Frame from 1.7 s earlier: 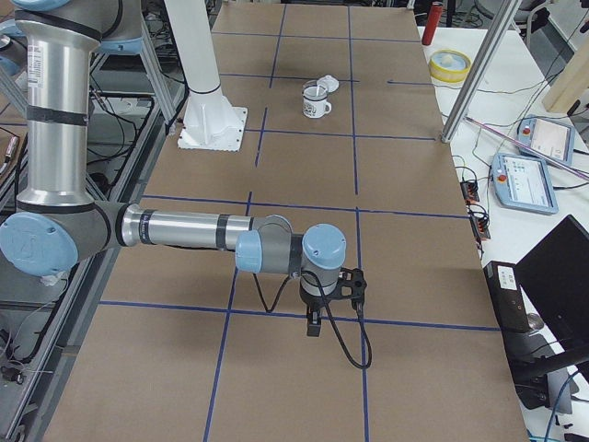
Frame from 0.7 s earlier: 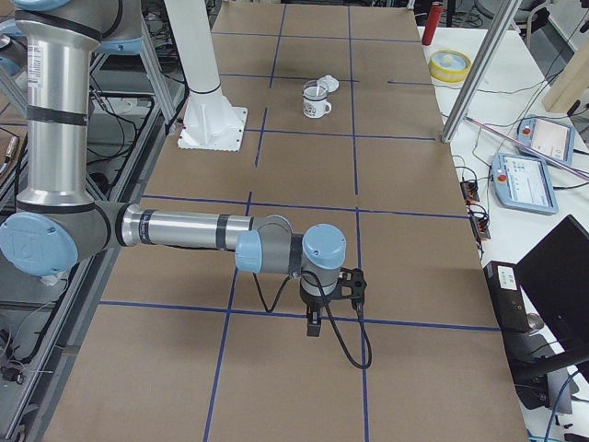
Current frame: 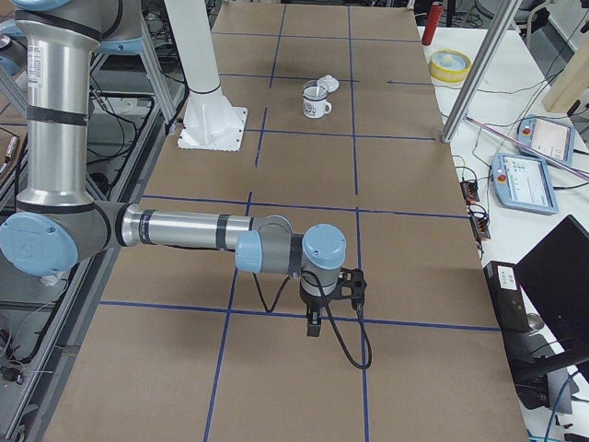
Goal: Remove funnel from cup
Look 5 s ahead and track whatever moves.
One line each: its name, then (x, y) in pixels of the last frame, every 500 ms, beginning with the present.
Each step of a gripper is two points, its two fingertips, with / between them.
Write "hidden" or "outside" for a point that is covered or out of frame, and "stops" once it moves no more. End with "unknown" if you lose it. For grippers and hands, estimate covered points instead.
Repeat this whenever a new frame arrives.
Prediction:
robot's left gripper: outside outside outside outside/(344, 1) (341, 15)/(342, 22) (334, 41)/(332, 49) (330, 62)/(327, 73) (324, 72)/(320, 84) (318, 78)/(314, 90) (317, 85)/(314, 92) (316, 88)/(315, 90)

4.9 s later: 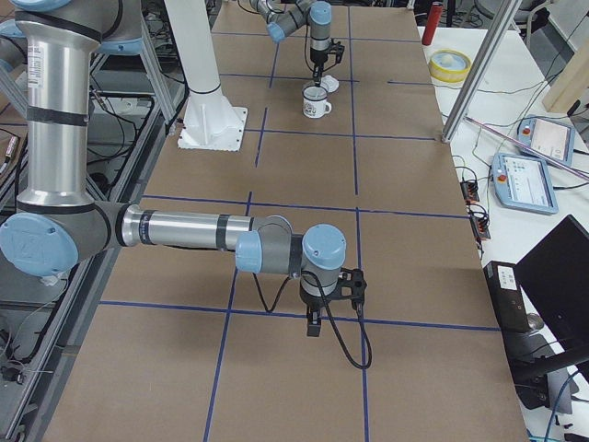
clear glass funnel: (315, 91) (316, 90) (316, 89) (320, 77) (326, 62) (347, 59) (368, 55) (388, 52) (386, 73) (381, 81) (376, 85)
robot's left gripper: (316, 88)/(315, 90) (316, 88)/(315, 89) (317, 86)/(316, 86) (322, 74)/(322, 75) (325, 57)/(325, 57) (340, 51)/(340, 51) (368, 49)/(368, 49) (388, 53)/(388, 53) (381, 71)/(381, 72) (373, 78)/(373, 79) (372, 82)/(372, 82)

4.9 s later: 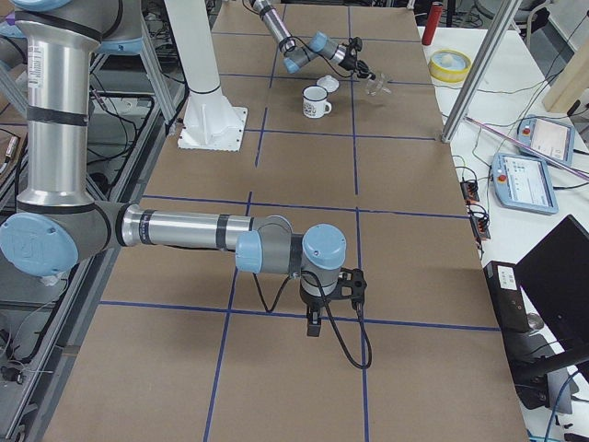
robot's left gripper: (372, 81)/(372, 82) (371, 82)/(371, 83) (371, 82)/(371, 84) (370, 76)/(370, 86) (364, 71)/(361, 80) (343, 66)/(338, 74) (335, 68)/(332, 77) (335, 75)/(333, 84) (332, 76)/(330, 85) stops

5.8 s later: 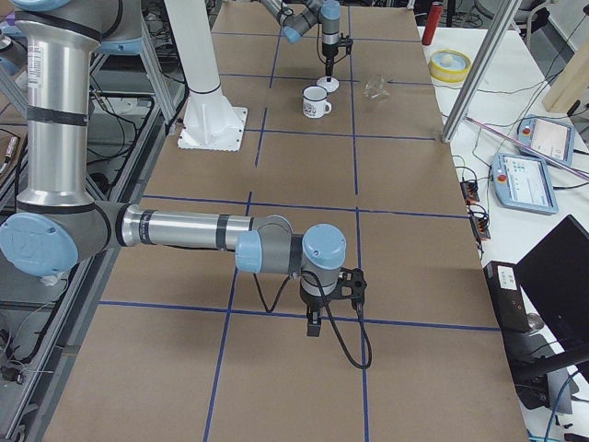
white mug lid: (328, 84) (328, 84) (328, 84) (325, 78) (324, 70) (322, 62) (319, 72) (317, 82) (315, 88) stops
robot's left gripper: (328, 79)/(326, 85) (327, 79)/(326, 85) (327, 80)/(325, 85) (326, 79)/(325, 83) (323, 63)/(322, 67) (321, 57)/(320, 61) (312, 71)/(312, 76) (313, 82)/(313, 87) stops

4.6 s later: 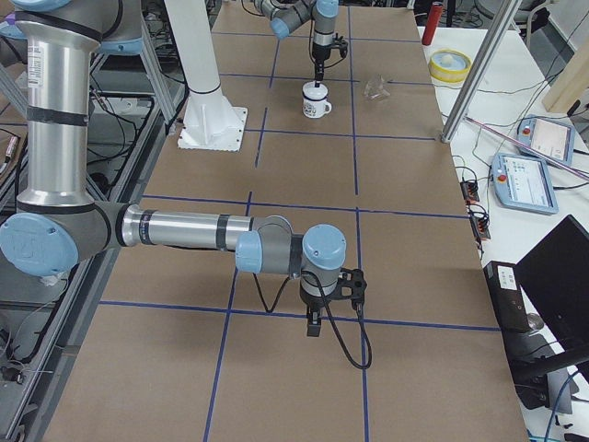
robot's left gripper: (314, 86)/(315, 90) (314, 86)/(315, 91) (315, 83)/(316, 93) (316, 80)/(317, 91) (330, 66)/(329, 76) (357, 34)/(352, 45) (364, 9)/(358, 19) outside/(348, 8) outside/(336, 1) outside/(333, 1) outside/(330, 3)

